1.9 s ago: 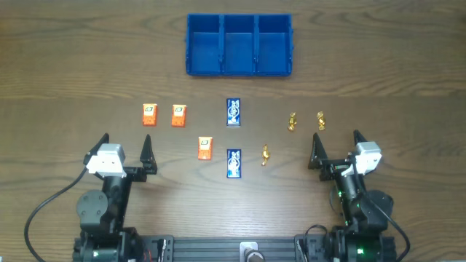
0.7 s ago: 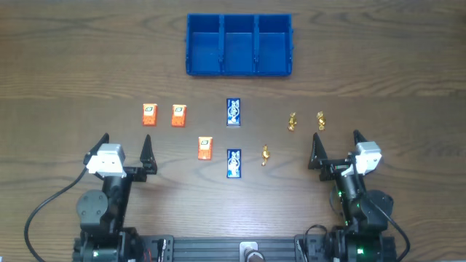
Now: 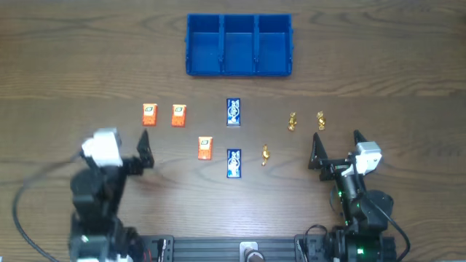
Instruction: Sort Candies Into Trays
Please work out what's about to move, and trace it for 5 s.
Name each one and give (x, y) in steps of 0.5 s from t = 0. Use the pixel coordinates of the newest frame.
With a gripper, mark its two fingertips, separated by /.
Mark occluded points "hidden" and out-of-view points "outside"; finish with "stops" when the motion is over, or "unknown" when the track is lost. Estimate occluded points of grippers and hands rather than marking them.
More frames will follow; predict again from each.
orange Tic Tac box: (149, 114) (149, 114) hidden hidden hidden (205, 50) (205, 55) (205, 55) (205, 55) (205, 55) hidden
left gripper: (103, 129)/(146, 129) (130, 111)/(157, 111) (137, 113)/(158, 113) (142, 106)/(158, 106) (179, 33)/(195, 33) (194, 41)/(216, 41) (173, 95)/(200, 95) (183, 78)/(206, 78) (192, 61)/(212, 61) (201, 44)/(218, 44) (200, 54)/(222, 54)

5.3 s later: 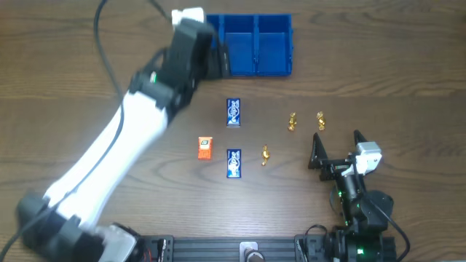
orange Tic Tac box: (205, 148) hidden hidden hidden hidden (205, 56) stops
left gripper: (199, 67)/(226, 67) (194, 147)/(222, 148) (197, 148)/(216, 149) (195, 55)/(211, 55) (166, 19)/(198, 19) (131, 3)/(181, 3) (98, 100)/(144, 99) (115, 133)/(155, 134) stops
right gripper: (315, 132)/(356, 130) (315, 132)/(356, 130) (315, 132)/(356, 130) (315, 132)/(356, 130) (315, 132)/(356, 130) (315, 132)/(356, 130) (315, 132)/(356, 130) (315, 132)/(356, 130) (304, 136)/(344, 133) (248, 151)/(283, 149) (216, 163)/(247, 161)

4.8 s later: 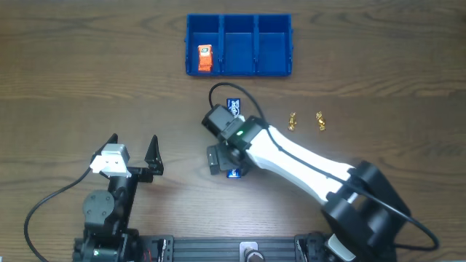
blue gum pack: (234, 163) (234, 163) hidden hidden hidden hidden hidden hidden (241, 55) (241, 55) hidden
blue gum pack: (233, 112) (233, 112) (233, 112) (233, 112) (233, 112) (233, 112) hidden hidden hidden hidden (246, 65)
right gripper: (215, 160)/(246, 159) (219, 164)/(246, 163) (223, 136)/(239, 135) (223, 46)/(240, 46) (216, 71)/(240, 69) (209, 95)/(240, 93) (213, 99)/(238, 97) (217, 103)/(236, 102) (221, 90)/(237, 89) (227, 53)/(243, 52) (227, 70)/(255, 69)

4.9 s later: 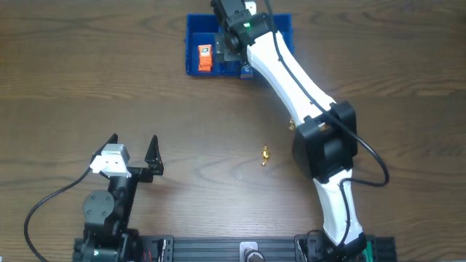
gold-wrapped candy: (265, 154) (265, 154) hidden hidden hidden (277, 56) stops
right gripper: (222, 52)/(250, 51) (245, 144)/(273, 143) (250, 154)/(277, 154) (258, 137)/(273, 138) (266, 86)/(274, 86) (266, 47)/(281, 47) (274, 91)/(298, 91) (281, 115)/(303, 115) (286, 119)/(299, 120) (286, 107)/(294, 107) (281, 70)/(289, 71)

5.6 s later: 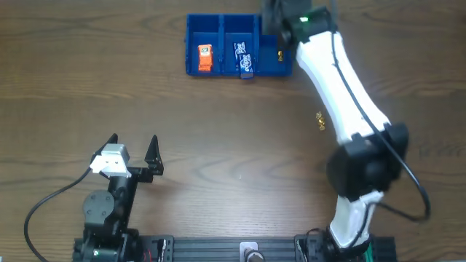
gold-wrapped candy: (280, 53) (279, 59) (279, 64) stops
gold-wrapped candy: hidden hidden (279, 52) (279, 52) (279, 52) hidden hidden hidden (269, 56) stops
gold-wrapped candy: (320, 121) (320, 121) (320, 121) (320, 121) hidden hidden hidden hidden (281, 47) stops
right gripper: (274, 26)/(282, 26) (292, 55)/(311, 56) (307, 84)/(335, 85) (308, 113)/(332, 114) (315, 120)/(326, 121) (292, 75)/(300, 75) (272, 42)/(281, 42) (273, 36)/(299, 37) (301, 60)/(337, 64) (333, 125)/(373, 133) (327, 130)/(367, 133)

